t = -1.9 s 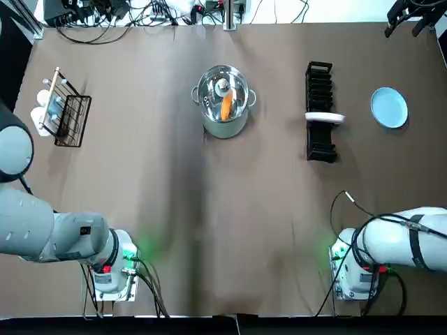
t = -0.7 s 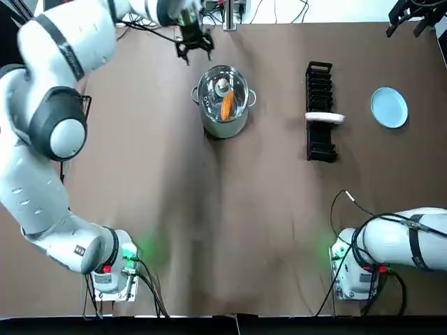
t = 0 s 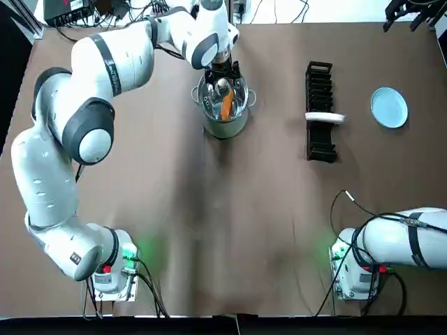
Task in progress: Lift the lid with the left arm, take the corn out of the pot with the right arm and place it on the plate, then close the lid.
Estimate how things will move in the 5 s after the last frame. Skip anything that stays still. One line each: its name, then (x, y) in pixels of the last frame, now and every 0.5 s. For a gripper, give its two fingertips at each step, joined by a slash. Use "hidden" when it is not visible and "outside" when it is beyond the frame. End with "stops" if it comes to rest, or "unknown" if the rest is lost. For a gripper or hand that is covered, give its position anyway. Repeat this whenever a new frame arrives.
glass pot lid with metal knob: (223, 93) (223, 93) (223, 93) (223, 93) (222, 90) (214, 66) (172, 38) (144, 42) (128, 46) (128, 50) (131, 53)
left gripper: (212, 90)/(235, 87) (212, 92)/(235, 89) (213, 88)/(232, 86) (217, 88)/(228, 87) (216, 85)/(227, 83) (206, 62)/(218, 60) (163, 28)/(175, 26) (135, 31)/(147, 30) (118, 35)/(130, 33) (119, 39)/(131, 37) (122, 42)/(134, 41)
right gripper: (385, 31)/(412, 31) (386, 30)/(413, 30) (387, 29)/(414, 29) (384, 33)/(410, 33) (382, 35)/(408, 35) (377, 34)/(402, 34) (367, 33)/(393, 33) (318, 41)/(342, 40) (267, 52)/(290, 52) (227, 72)/(248, 76) (215, 95)/(237, 99)

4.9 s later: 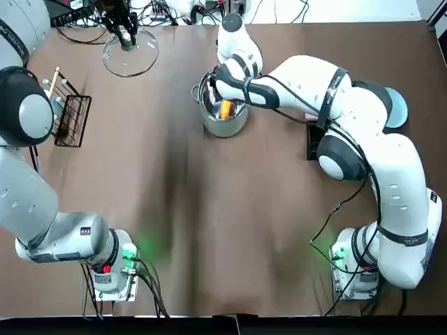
glass pot lid with metal knob: (131, 53) (131, 54) (131, 54) (132, 55) (142, 57) (152, 59) (172, 65) (192, 70) (212, 76) (217, 80) (222, 83)
orange-yellow corn cob: (226, 103) (226, 103) (226, 103) (226, 101) (235, 74) (244, 46) (288, 55) (335, 67) (382, 78) (385, 88) (388, 99)
left gripper: (122, 42)/(133, 40) (122, 43)/(134, 42) (122, 43)/(134, 42) (124, 43)/(136, 42) (134, 46)/(146, 44) (144, 48)/(156, 47) (164, 54)/(176, 53) (184, 61)/(196, 59) (205, 68)/(217, 66) (210, 72)/(222, 70) (215, 76)/(226, 74)
right gripper: (215, 93)/(237, 97) (216, 100)/(236, 104) (218, 102)/(234, 105) (221, 100)/(233, 103) (229, 71)/(242, 74) (238, 42)/(251, 46) (282, 53)/(295, 54) (328, 66)/(342, 64) (375, 79)/(388, 74) (378, 90)/(391, 85) (381, 101)/(395, 97)

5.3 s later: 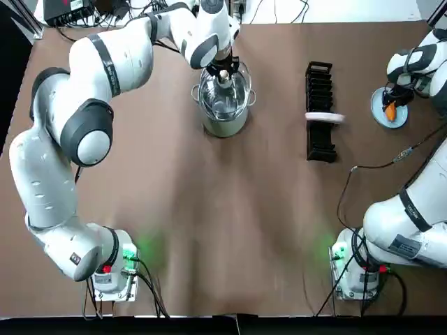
left gripper: (218, 79)/(230, 77) (218, 82)/(230, 80) (218, 85)/(230, 83) (218, 86)/(230, 84) (217, 86)/(231, 84) (214, 87)/(233, 85) (198, 71)/(220, 69) (151, 40)/(176, 39) (103, 28)/(129, 30) (87, 25)/(113, 26) (79, 23)/(104, 25)
right gripper: (383, 108)/(397, 105) (382, 108)/(398, 106) (381, 100)/(401, 100) (381, 76)/(402, 76) (378, 46)/(401, 46) (373, 17)/(397, 17) (370, 12)/(396, 10) (371, 24)/(397, 21) (375, 28)/(402, 24) (376, 27)/(403, 23) (380, 25)/(407, 22)

